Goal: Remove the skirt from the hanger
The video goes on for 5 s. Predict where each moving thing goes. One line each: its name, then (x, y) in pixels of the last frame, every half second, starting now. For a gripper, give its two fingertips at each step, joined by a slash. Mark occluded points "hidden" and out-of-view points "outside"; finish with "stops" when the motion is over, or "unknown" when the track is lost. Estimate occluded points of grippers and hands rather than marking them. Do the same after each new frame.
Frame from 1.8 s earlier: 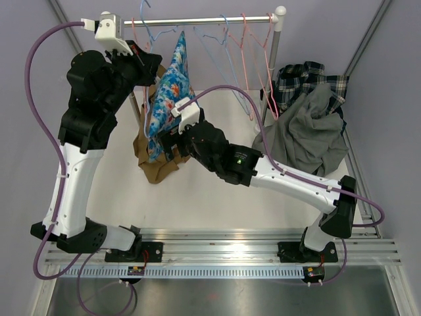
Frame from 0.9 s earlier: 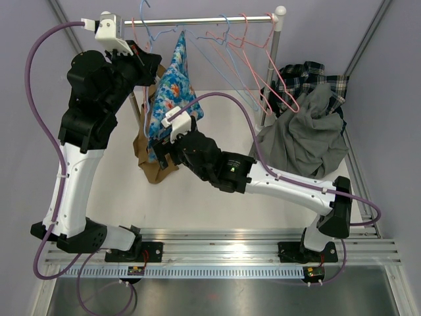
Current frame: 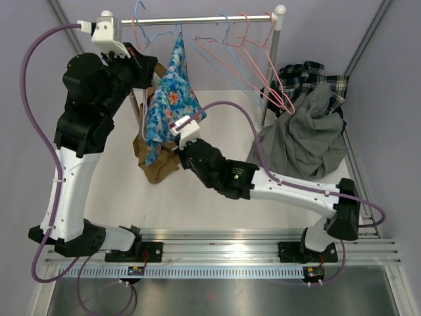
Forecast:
blue floral skirt: (172, 105) (195, 130) (240, 142) (307, 124) (320, 84) (315, 103) (315, 110) stops
blue wire hanger: (154, 67) (152, 66) (153, 69) (157, 81) (159, 88) (169, 66) (196, 64) (205, 66) (203, 63) stops
robot's left gripper: (156, 58)/(156, 58) (152, 49)/(153, 49) (152, 51)/(152, 51) (157, 70)/(157, 70) (162, 79)/(162, 79) (171, 61)/(171, 61) (197, 53)/(198, 53) (197, 67)/(216, 69) (134, 57)/(162, 56) (141, 74)/(160, 73) (150, 69)/(150, 69)
robot's right gripper: (179, 143)/(179, 143) (234, 155)/(234, 155) (275, 139)/(275, 139) (345, 61)/(345, 61) (366, 7)/(366, 7) (309, 113)/(329, 124) (300, 119)/(320, 130) (300, 127)/(319, 138) (300, 131)/(320, 141) (298, 136)/(318, 146) (294, 134)/(315, 143)

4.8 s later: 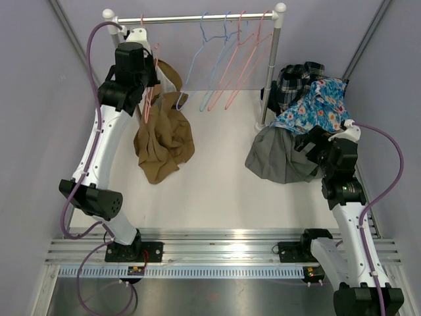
brown skirt: (163, 130) (166, 126) (167, 123) (167, 123) (163, 128) (164, 138) (179, 139) (178, 151) (178, 170) (196, 171) (231, 174)
blue wire hanger: (201, 62) (203, 62) (204, 63) (205, 63) (203, 63) (203, 63) (210, 63) (211, 64) (210, 65) stops
pink wire hanger: (149, 72) (147, 68) (145, 63) (142, 60) (140, 63) (143, 68) (149, 66) (136, 91) (124, 150) (132, 167) (136, 158)
robot's left gripper: (152, 73)/(152, 73) (142, 57)/(142, 57) (153, 59)/(153, 59) (155, 63)/(155, 63) (150, 64)/(150, 64) (143, 68)/(144, 68) (143, 65)/(143, 65) (128, 80)/(128, 80) (132, 165)/(132, 165) (130, 158)/(130, 158) (130, 161)/(130, 161)
robot's right gripper: (298, 136)/(318, 146) (282, 101)/(303, 99) (156, 137)/(181, 120) (138, 135)/(161, 120) (145, 128)/(145, 128) (154, 143)/(154, 143) (154, 159)/(154, 159) (150, 169)/(150, 169) (172, 118)/(172, 118) (197, 152)/(197, 152) (249, 143)/(249, 143)

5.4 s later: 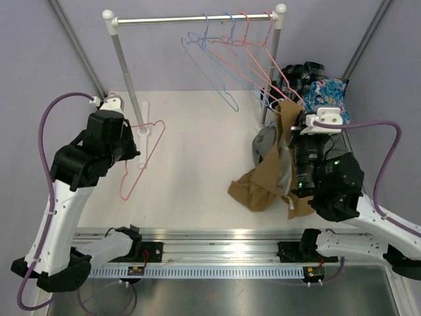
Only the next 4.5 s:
brown skirt: (280, 170) (314, 122) (304, 110) (299, 119) (303, 120) (305, 120) stops
pink wire hanger: (137, 148) (139, 140) (142, 136) (145, 119) (156, 78) (166, 64) (172, 66) (161, 66) stops
robot's left gripper: (135, 146)/(135, 146) (137, 138)/(137, 138) (140, 137)/(140, 137) (144, 130)/(144, 130) (150, 79)/(150, 79) (173, 56)/(174, 56) (174, 70)/(174, 70) (157, 76)/(179, 76) (127, 134)/(154, 135) (124, 165)/(149, 164)
robot's right gripper: (302, 109)/(302, 109) (375, 31)/(375, 31) (354, 3)/(354, 3) (310, 87)/(331, 96) (320, 94)/(342, 106) (304, 121)/(324, 131) (298, 123)/(318, 133) (300, 127)/(321, 136) (287, 134)/(304, 140) (285, 152)/(298, 158)

